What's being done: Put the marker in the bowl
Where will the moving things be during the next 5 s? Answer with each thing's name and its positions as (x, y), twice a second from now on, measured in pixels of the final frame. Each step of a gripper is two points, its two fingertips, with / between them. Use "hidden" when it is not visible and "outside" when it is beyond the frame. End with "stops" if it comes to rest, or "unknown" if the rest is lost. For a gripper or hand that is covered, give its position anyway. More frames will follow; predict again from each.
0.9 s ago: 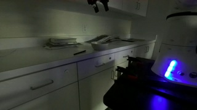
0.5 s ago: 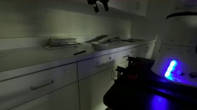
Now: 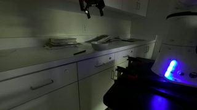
black marker: (80, 53) (80, 53) (80, 53) (80, 53) (80, 53) (80, 53) (80, 53) (80, 52) (83, 44) (91, 40) (98, 39)
gripper: (101, 17)/(89, 19) (91, 34)/(79, 36) (85, 41)/(75, 41) (86, 46)/(78, 45) (87, 50)/(80, 49) (86, 52)/(82, 51) (85, 52)/(84, 52) (84, 51)/(83, 51) (85, 43)/(84, 43) (94, 38)/(93, 38) (101, 37)/(100, 37)

